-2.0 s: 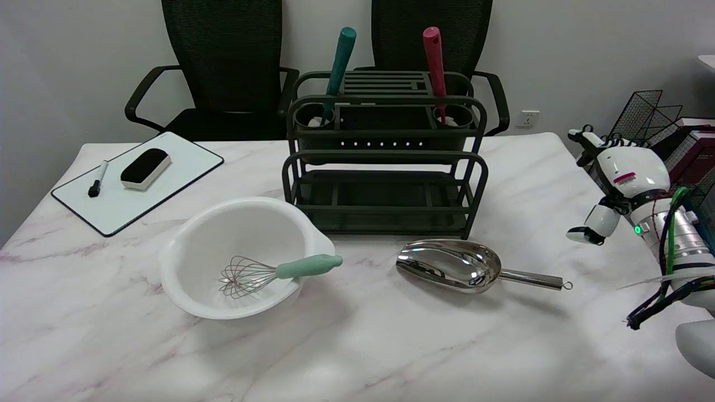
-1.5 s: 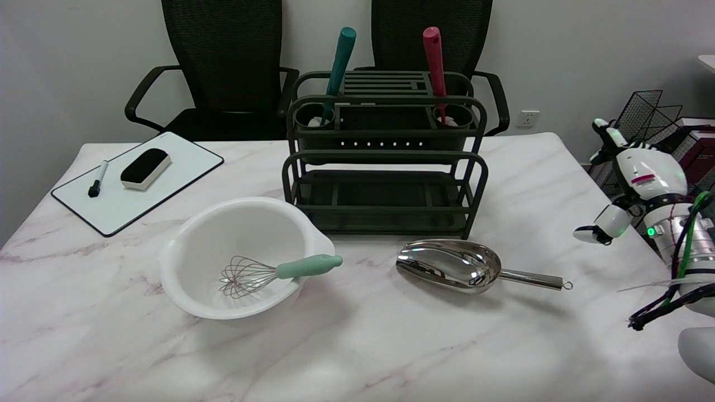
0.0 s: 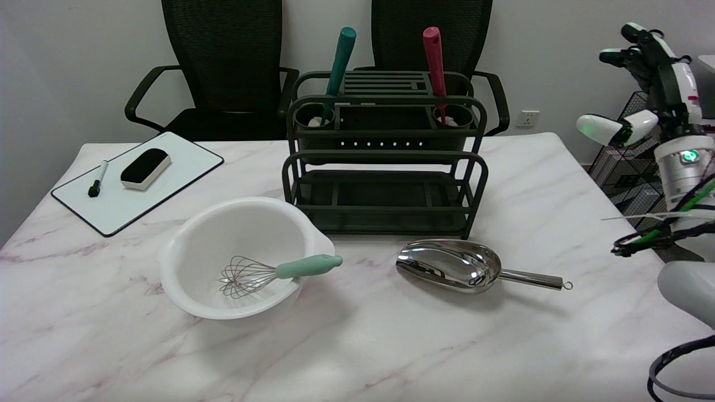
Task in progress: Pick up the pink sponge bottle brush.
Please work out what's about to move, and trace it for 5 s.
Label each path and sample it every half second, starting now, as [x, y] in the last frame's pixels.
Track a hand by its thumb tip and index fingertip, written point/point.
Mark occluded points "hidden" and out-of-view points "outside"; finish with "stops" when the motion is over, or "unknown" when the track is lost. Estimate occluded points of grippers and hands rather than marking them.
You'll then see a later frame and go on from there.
five-fingered robot hand: [579, 122]/[602, 56] [535, 96]/[536, 40] [501, 90]/[497, 35] [467, 84]/[457, 29] [442, 82]/[432, 34] [420, 82]/[410, 41] [412, 84]/[402, 45] [405, 84]/[395, 48] [401, 79]/[398, 55] [402, 64]/[410, 49] [403, 50]/[422, 44]

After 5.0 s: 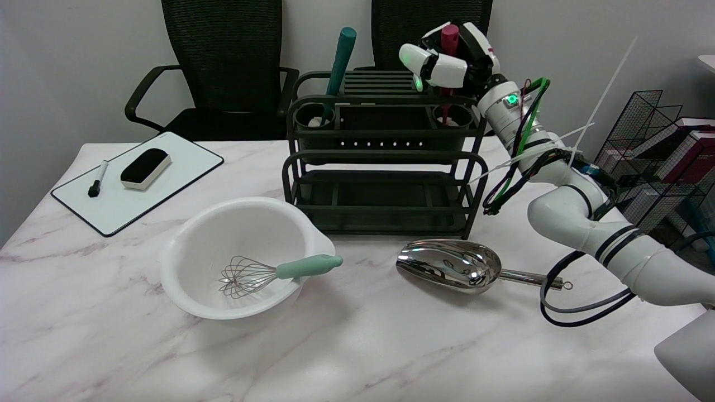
pink sponge bottle brush: [446, 88] [447, 85] [449, 83] [451, 79] [454, 75] [457, 71] [455, 73] [454, 75] [457, 71] [466, 62] [473, 46]
five-fingered robot hand: [403, 50]/[422, 44] [406, 45]/[425, 39] [409, 39]/[427, 34] [412, 32]/[430, 29] [417, 24]/[434, 23] [421, 17]/[438, 17] [420, 17]/[437, 18] [421, 19]/[438, 20] [426, 14]/[443, 15] [438, 4]/[454, 5] [449, 0]/[464, 0]

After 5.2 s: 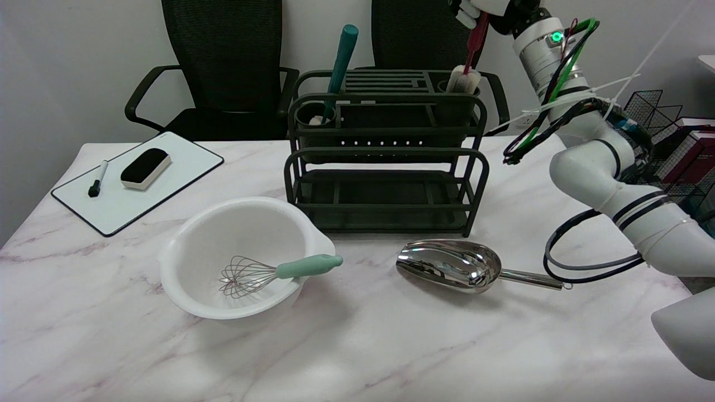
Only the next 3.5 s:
pink sponge bottle brush: [475, 39] [474, 30] [485, 23] [514, 28] [547, 48] [543, 61] [530, 73] [522, 79]
five-fingered robot hand: [452, 0]/[468, 0] [451, 0]/[467, 0] outside outside [538, 0]/[543, 0] [538, 0]/[538, 3] [537, 0]/[532, 7] [536, 0]/[528, 9]

